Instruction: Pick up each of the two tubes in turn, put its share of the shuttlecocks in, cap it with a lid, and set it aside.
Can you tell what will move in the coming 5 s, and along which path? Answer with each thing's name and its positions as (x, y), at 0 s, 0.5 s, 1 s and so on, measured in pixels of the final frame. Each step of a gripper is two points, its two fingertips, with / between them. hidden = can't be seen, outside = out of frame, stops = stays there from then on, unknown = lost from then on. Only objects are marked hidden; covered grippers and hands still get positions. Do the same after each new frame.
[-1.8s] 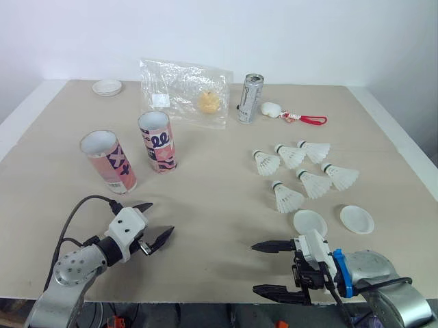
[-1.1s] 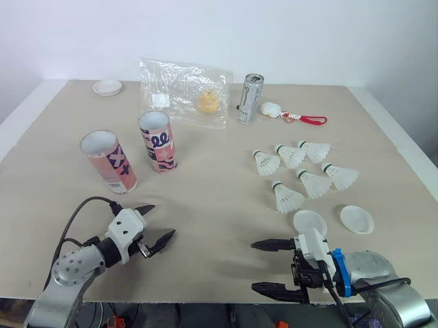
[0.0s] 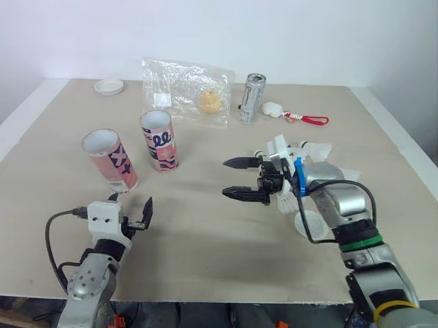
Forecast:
pink tube with X pattern: (111, 163) (111, 163) (112, 161) (111, 161) (114, 166) (148, 175) (182, 184) (209, 191) (211, 190) (213, 190) (214, 187)
white shuttlecock: (287, 197) (287, 197) (287, 197) (287, 197) (287, 197) (289, 197) (290, 197) (291, 196) (290, 194) (289, 192) (272, 171)
left gripper: (118, 193)/(151, 197) (98, 184)/(132, 182) (104, 178)/(137, 177) (108, 174)/(139, 174) (109, 178)/(137, 180) (138, 184)/(158, 194) (167, 191)/(178, 208) (190, 195)/(195, 219) (192, 195)/(198, 218) (194, 195)/(200, 218) (195, 192)/(202, 216)
right gripper: (223, 163)/(222, 191) (220, 161)/(218, 191) (219, 160)/(217, 191) (218, 160)/(217, 191) (227, 161)/(223, 192) (251, 175)/(238, 198) (275, 189)/(253, 204) (294, 199)/(266, 208) (291, 195)/(271, 201) (288, 191)/(276, 194) (271, 175)/(262, 181)

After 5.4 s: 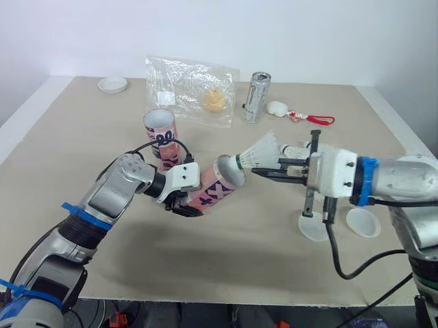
white shuttlecock: (258, 154) (231, 169) (229, 171) (228, 174) (227, 176) (227, 176) (227, 175) (226, 174) hidden hidden hidden
white shuttlecock: (270, 163) (270, 163) (269, 162) (268, 162) (268, 161) (264, 156) (259, 154) (250, 156) (232, 168) (227, 174) (227, 174)
right gripper: (257, 162)/(251, 170) (239, 162)/(240, 182) (250, 161)/(242, 176) (262, 161)/(244, 171) (268, 158)/(245, 164) (263, 155)/(251, 159) (260, 158)/(253, 163) (255, 162)/(250, 171) (249, 160)/(246, 179) (296, 148)/(278, 177) (321, 179)/(294, 189)

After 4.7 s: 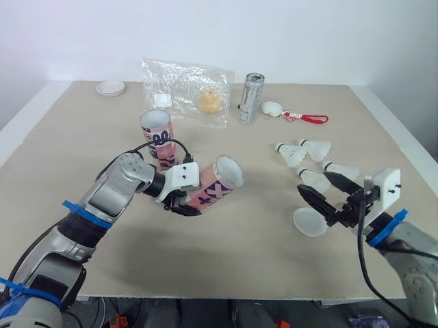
white shuttlecock: (315, 181) (317, 182) (317, 182) (312, 171) (307, 139) (259, 158) (235, 171) (232, 174) hidden hidden hidden
right gripper: (323, 173)/(298, 186) (320, 183)/(292, 191) (316, 180)/(289, 183) (309, 173)/(300, 175) (301, 146)/(296, 150) (260, 166)/(255, 172) (241, 152)/(245, 190) (248, 146)/(249, 168) (233, 165)/(233, 174) (219, 179)/(220, 183) (223, 174)/(224, 178)

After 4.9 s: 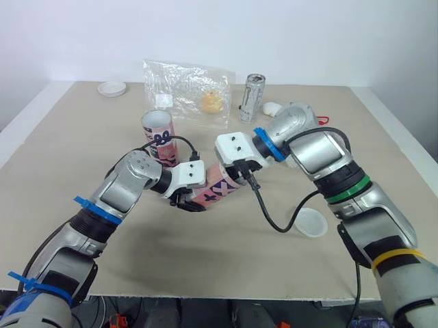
pink tube with X pattern: (218, 181) (220, 182) (229, 181) (231, 186) (233, 189) stops
white plastic lid: (314, 225) (314, 225) (314, 225) (314, 225) (314, 225) (314, 225) (314, 224) (305, 215) (270, 166) (255, 159) (247, 164)
left gripper: (199, 187)/(206, 209) (201, 188)/(209, 211) (222, 187)/(232, 210) (229, 190)/(238, 213) (234, 192)/(244, 215) stops
right gripper: (218, 178)/(219, 181) (241, 160)/(242, 163) (284, 169)/(283, 172) (307, 184)/(303, 197) (325, 197)/(318, 218) (319, 198)/(312, 219) (313, 210)/(311, 218) (304, 201)/(302, 205) (267, 147)/(265, 153) (250, 139)/(248, 145) (240, 145)/(238, 151)

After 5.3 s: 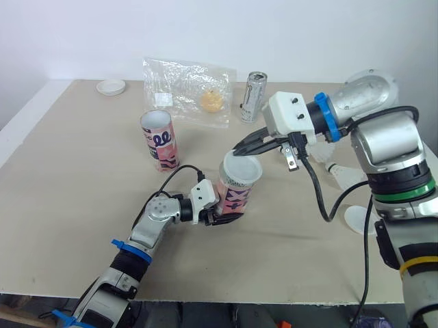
right gripper: (233, 149)/(233, 154) (230, 156)/(230, 161) (231, 154)/(231, 160) (233, 148)/(234, 156) (236, 135)/(239, 153) (236, 139)/(239, 155) (231, 160)/(232, 164) (226, 166)/(226, 170) (226, 169)/(227, 174) (228, 170)/(228, 174) (255, 175)/(254, 182)

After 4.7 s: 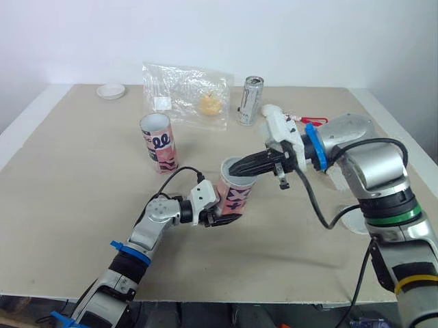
pink tube with X pattern: (234, 189) (233, 188) (232, 189) (232, 189) (230, 191) (224, 194) (219, 196) (219, 197) (246, 181) (361, 168) (428, 178)
white plastic lid: (239, 171) (236, 170) (235, 170) (235, 170) (232, 172) (225, 177) (220, 180) (220, 181) (252, 163) hidden hidden
left gripper: (233, 191)/(242, 215) (232, 190)/(242, 216) (227, 192)/(236, 222) (208, 193)/(216, 225) (202, 195)/(211, 227) (201, 196)/(210, 228) (200, 197)/(209, 229) (199, 196)/(209, 228) (201, 196)/(211, 228) (214, 199)/(221, 234) (223, 202)/(229, 238)
right gripper: (229, 169)/(229, 174) (271, 179)/(270, 188) (263, 190)/(259, 216) (244, 194)/(242, 223) (234, 194)/(231, 223) (224, 196)/(218, 227) (216, 199)/(208, 230) (215, 199)/(206, 228) (237, 188)/(223, 212) (347, 174)/(323, 186) (413, 182)/(386, 187)

